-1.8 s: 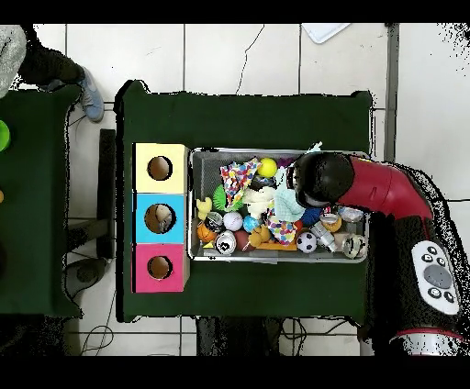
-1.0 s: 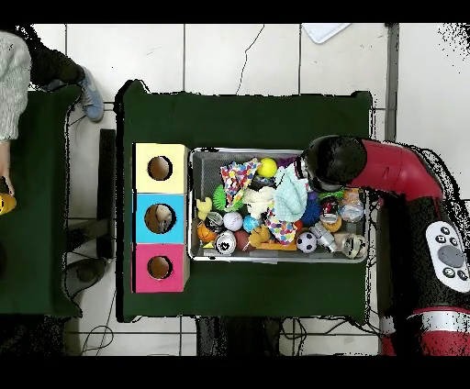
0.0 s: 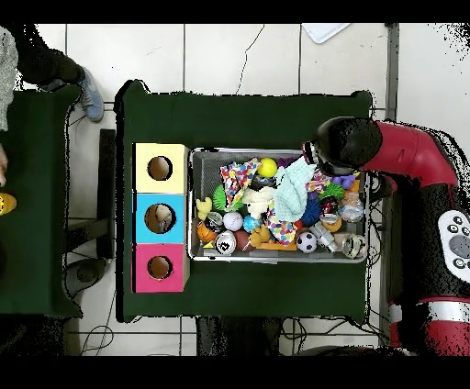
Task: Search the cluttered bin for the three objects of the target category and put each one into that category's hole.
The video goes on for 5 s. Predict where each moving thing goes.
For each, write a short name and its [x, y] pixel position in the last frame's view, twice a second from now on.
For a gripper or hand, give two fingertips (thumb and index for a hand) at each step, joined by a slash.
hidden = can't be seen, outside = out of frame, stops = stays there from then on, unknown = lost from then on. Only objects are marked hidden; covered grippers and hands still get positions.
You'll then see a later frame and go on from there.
human hand: [4, 183]/[0, 187] outside outside outside outside outside outside outside [1, 206]/[0, 217] [6, 181]/[1, 191] outside
gripper: [314, 152]/[329, 148] [338, 160]/[353, 157] [364, 175]/[380, 172] [363, 180]/[379, 178] [348, 195]/[362, 193] [344, 204]/[359, 200] [348, 202]/[362, 198] [352, 203]/[366, 198] [349, 201]/[363, 197] [344, 198]/[357, 194] [341, 196]/[354, 191]

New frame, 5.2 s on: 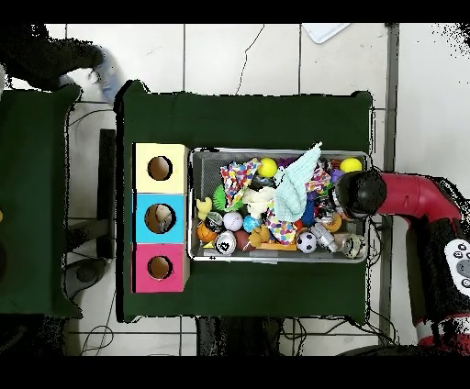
green spiky ball: [331, 193] [331, 193] hidden hidden hidden hidden hidden hidden hidden [315, 208] [297, 209]
purple toy block: [341, 178] [340, 178] hidden hidden hidden hidden hidden [337, 169] [336, 171] hidden hidden
red drink can: [325, 211] [328, 211] [329, 210] [329, 210] [329, 210] [327, 212] [327, 214] [326, 216] [322, 220] [314, 224] hidden
gripper: [339, 195]/[352, 190] [337, 192]/[350, 188] [341, 189]/[351, 184] [339, 185]/[339, 185] [343, 187]/[343, 187] [344, 191]/[344, 191] [344, 192]/[344, 192] [341, 201]/[341, 201] [331, 200]/[331, 200] [308, 194]/[308, 194] [284, 192]/[284, 192]

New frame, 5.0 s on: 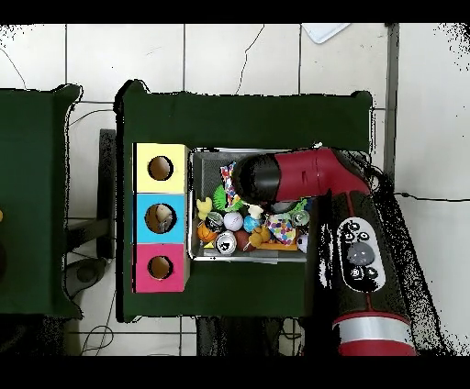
green spiky ball: [297, 209] [303, 208] hidden [303, 202] stops
gripper: [285, 192]/[285, 192] [279, 200]/[293, 193] [300, 210]/[314, 203] [339, 217]/[353, 213] [347, 217]/[361, 215] [327, 212]/[340, 210] [323, 210]/[335, 205] [325, 206]/[337, 200] [327, 206]/[339, 200] [340, 202]/[353, 196] [368, 202]/[383, 196]

